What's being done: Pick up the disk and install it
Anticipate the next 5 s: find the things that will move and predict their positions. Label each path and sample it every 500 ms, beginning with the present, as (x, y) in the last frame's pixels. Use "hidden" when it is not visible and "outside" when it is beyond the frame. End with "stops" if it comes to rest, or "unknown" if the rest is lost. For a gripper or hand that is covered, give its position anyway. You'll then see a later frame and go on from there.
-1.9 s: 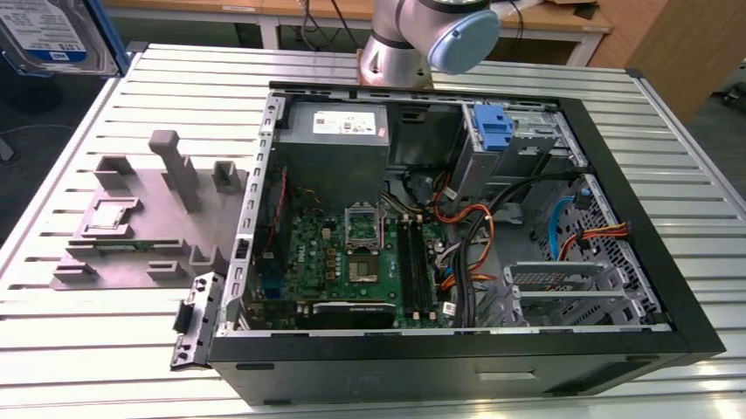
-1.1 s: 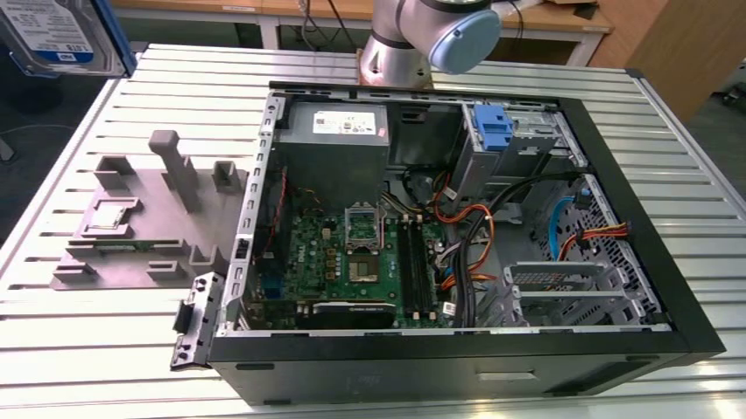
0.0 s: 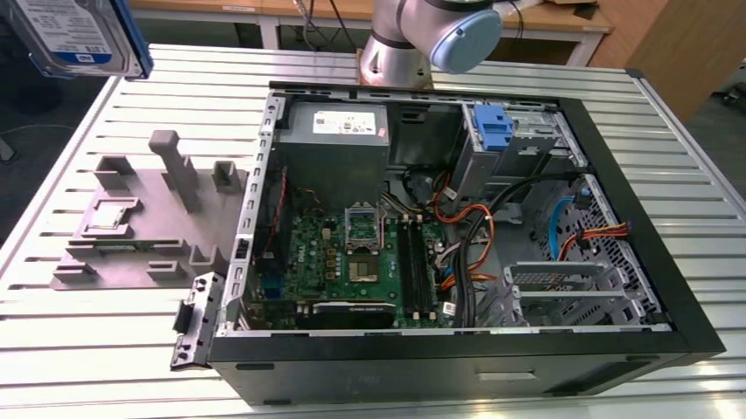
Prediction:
hard disk in blue caddy: (70, 24) (68, 27) (66, 30) (65, 32) (63, 35) (70, 35) (76, 36) stops

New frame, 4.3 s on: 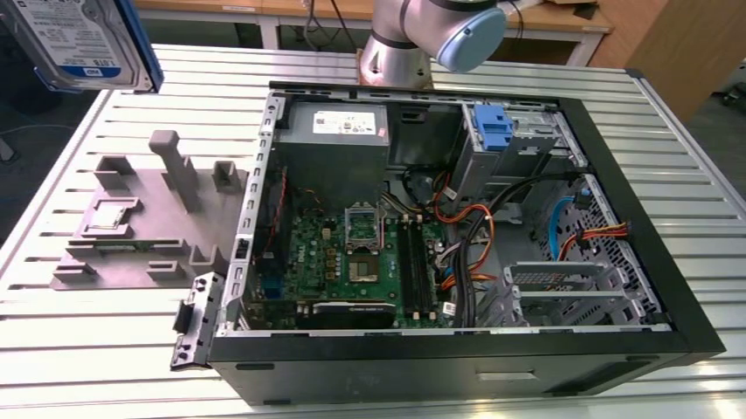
hard disk in blue caddy: (80, 34) (80, 32) (86, 31) (101, 31) (117, 32) (131, 33) (143, 34) (150, 36) (154, 36) (158, 36) (161, 36)

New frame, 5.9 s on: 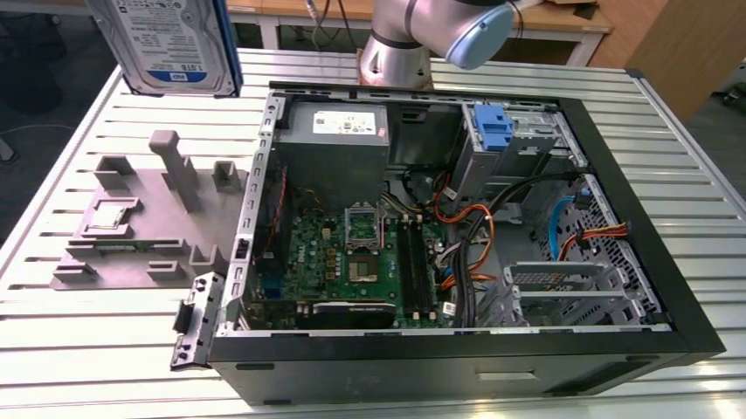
hard disk in blue caddy: (167, 36) (177, 36) (186, 37) (196, 37) (204, 37) (209, 37) (213, 37) (218, 37) (223, 37) (228, 37) (233, 37)

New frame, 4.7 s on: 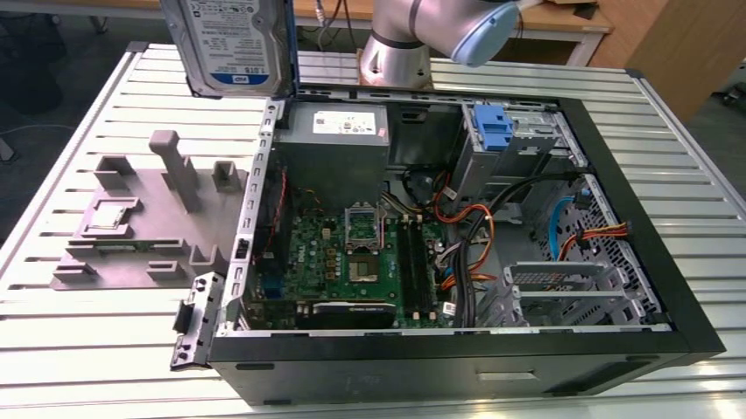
hard disk in blue caddy: (231, 37) (235, 38) (239, 38) (244, 38) (248, 38) (252, 38) (256, 38) (261, 38) (268, 38) (277, 38) (286, 38)

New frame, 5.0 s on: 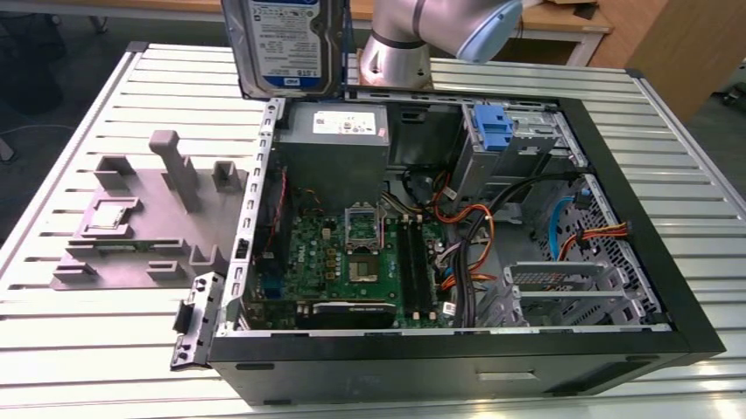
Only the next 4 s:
hard disk in blue caddy: (286, 38) (297, 38) (305, 39) (312, 40) (320, 40) (326, 40) (334, 40) (343, 40) (353, 40)

